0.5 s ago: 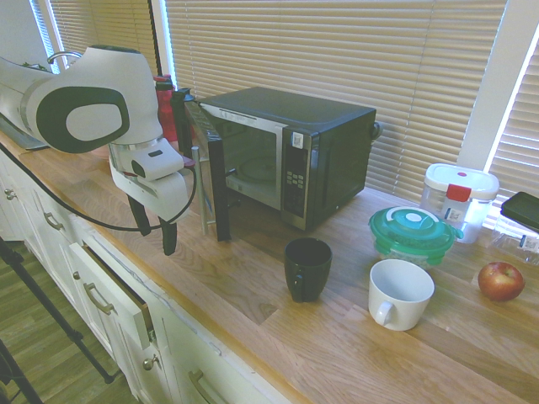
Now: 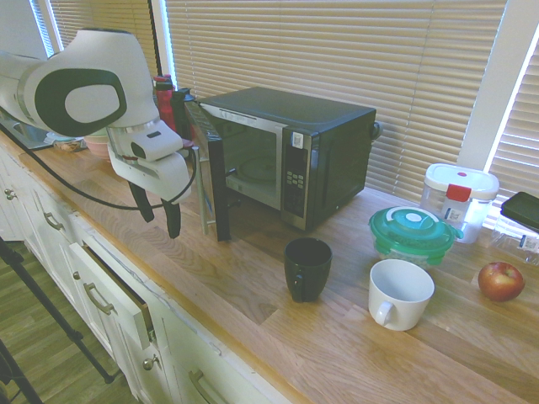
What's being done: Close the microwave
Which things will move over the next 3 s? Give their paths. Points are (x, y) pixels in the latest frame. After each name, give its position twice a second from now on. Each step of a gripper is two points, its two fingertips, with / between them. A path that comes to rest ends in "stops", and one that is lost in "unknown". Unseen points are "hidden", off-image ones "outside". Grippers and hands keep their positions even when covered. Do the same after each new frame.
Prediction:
black microwave door: (205, 164) (205, 164) (205, 164) (212, 163) (228, 159) (232, 157) (233, 157)
robot gripper: (149, 221)/(174, 237) (145, 193)/(170, 204) (150, 169)/(175, 175) (182, 157)/(207, 162) (214, 149)/(242, 154) (225, 142)/(251, 146) (208, 145)/(234, 148)

